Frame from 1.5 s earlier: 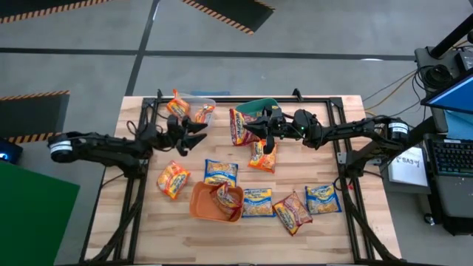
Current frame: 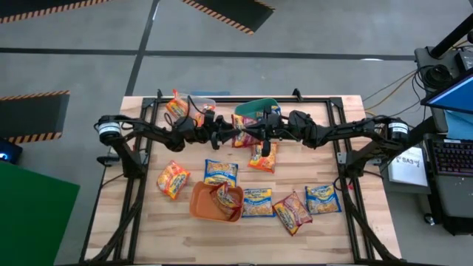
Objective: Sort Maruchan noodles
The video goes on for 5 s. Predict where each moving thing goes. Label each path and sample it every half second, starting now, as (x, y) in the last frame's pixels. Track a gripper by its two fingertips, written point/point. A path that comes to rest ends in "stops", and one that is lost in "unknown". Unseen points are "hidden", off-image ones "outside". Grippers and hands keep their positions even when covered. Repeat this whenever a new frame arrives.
dark red noodle packet: (245, 131) (242, 133) (240, 134) (235, 147) (233, 155) (235, 153) (237, 150) (238, 149) (237, 152) (237, 158) (236, 163)
robot's left gripper: (241, 127)/(240, 131) (240, 130)/(240, 131) (238, 132)/(237, 133) (230, 144)/(229, 145) (229, 152)/(228, 153) (230, 151)/(230, 152) (234, 147)/(233, 149) (234, 147)/(234, 148) (235, 144)/(233, 150) (221, 135)/(218, 143) (203, 132)/(200, 140)
robot's right gripper: (243, 128)/(243, 128) (243, 129)/(243, 129) (244, 130)/(244, 124) (255, 128)/(255, 121) (256, 149)/(255, 143) (246, 153)/(245, 145) (243, 152)/(242, 144) (240, 147)/(240, 146) (240, 148)/(240, 147) (242, 152)/(242, 151) (238, 162)/(238, 162)

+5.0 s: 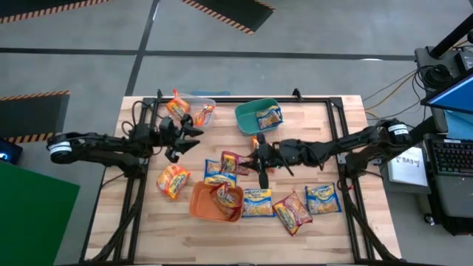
dark red noodle packet: (236, 163) (225, 180) (214, 197) (212, 206) (212, 210) (213, 211) (214, 211) (216, 211) (219, 211) (221, 212) (223, 212)
robot's left gripper: (203, 132)/(200, 140) (203, 131)/(200, 138) (203, 131)/(200, 138) (203, 131)/(200, 138) (205, 134)/(201, 140) (206, 162)/(200, 168) (210, 188)/(208, 196) (211, 202)/(209, 211) (221, 206)/(220, 209) (234, 214)/(234, 214) (235, 215)/(235, 217)
robot's right gripper: (238, 162)/(238, 162) (224, 187)/(224, 187) (216, 199)/(216, 199) (216, 207)/(216, 206) (221, 212)/(221, 205) (238, 199)/(238, 193) (255, 186)/(255, 180) (262, 177)/(262, 172) stops

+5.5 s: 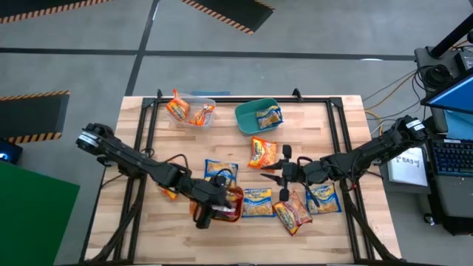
robot's left gripper: (231, 208)/(228, 217) (225, 190)/(222, 199) (218, 162)/(217, 170) (222, 146)/(221, 154) (239, 148)/(239, 155) (252, 153)/(252, 160) (256, 156)/(257, 163) (255, 158)/(255, 165) (252, 157)/(253, 163) stops
robot's right gripper: (261, 173)/(261, 170) (263, 159)/(265, 156) (268, 145)/(270, 143) (275, 140)/(276, 139) (275, 148)/(281, 145) (273, 147)/(280, 143) (269, 147)/(276, 143) (267, 149)/(274, 145) (264, 148)/(270, 145) (263, 149)/(269, 145) (258, 151)/(264, 148)

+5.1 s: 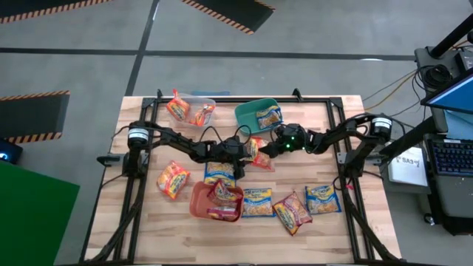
orange noodle packet: (259, 153) (259, 152) (258, 152) (258, 150) (254, 150) (251, 150) (250, 150) (245, 147) (217, 122) (184, 95) (187, 103)
robot's left gripper: (250, 157)/(251, 162) (250, 157)/(251, 162) (250, 158)/(251, 162) (248, 155)/(248, 160) (241, 148)/(240, 155) (241, 136)/(243, 151) (247, 141)/(248, 152) (246, 147)/(246, 148) (225, 124)/(225, 125) (184, 98)/(185, 98) (186, 104)/(186, 104)
robot's right gripper: (258, 151)/(263, 148) (257, 150)/(261, 147) (258, 148)/(259, 148) (257, 147)/(258, 147) (254, 149)/(254, 148) (251, 151)/(251, 150) (251, 151)/(251, 150) (250, 151)/(250, 145) (255, 132)/(257, 122) stops

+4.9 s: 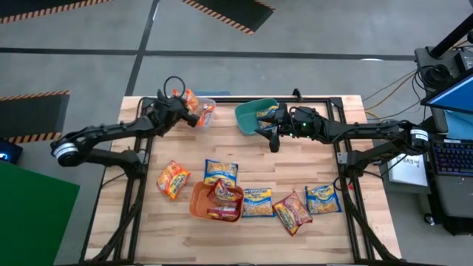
blue noodle packet: (221, 174) (221, 174) (221, 174) (221, 174) (221, 174) (222, 173) (225, 170) (225, 167) (225, 164) (230, 160) (233, 158)
robot's left gripper: (187, 104)/(187, 104) (187, 108)/(188, 108) (185, 106)/(190, 108) (191, 110)/(197, 115) (211, 148)/(212, 155) (214, 162)/(214, 164) (228, 147)/(228, 147) (217, 158)/(217, 158) (214, 162)/(214, 162) (223, 156)/(223, 156) (222, 157)/(222, 157)
robot's right gripper: (255, 129)/(257, 120) (255, 130)/(258, 120) (255, 131)/(258, 121) (255, 131)/(258, 121) (256, 130)/(258, 121) (256, 131)/(259, 122) (256, 131)/(259, 123) (259, 143)/(262, 136) (260, 158)/(264, 155) (250, 161)/(255, 158) (245, 162)/(251, 158)

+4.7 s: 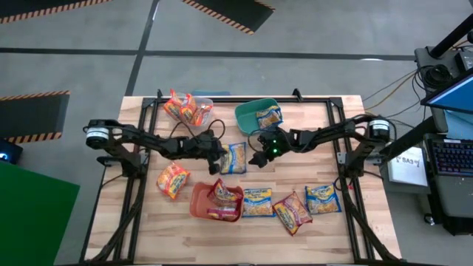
blue noodle packet: (233, 158) (233, 158) (234, 158) (235, 158) (235, 158) (234, 157) (233, 157) (233, 157) (237, 143) (242, 126) (252, 112)
robot's left gripper: (227, 152)/(227, 152) (223, 157)/(223, 157) (224, 159)/(224, 159) (225, 160)/(225, 160) (226, 159)/(226, 159) (226, 159)/(226, 159) (227, 159)/(227, 159) (228, 158)/(228, 158) (224, 153)/(224, 153) (216, 144)/(216, 144) (216, 143)/(216, 143)
robot's right gripper: (249, 163)/(254, 159) (245, 159)/(251, 155) (243, 157)/(249, 152) (241, 155)/(247, 150) (237, 157)/(242, 152) (234, 156)/(238, 152) (233, 157)/(236, 154) (235, 155)/(236, 155) (234, 152)/(234, 151) (244, 125)/(244, 125) (262, 108)/(262, 107)

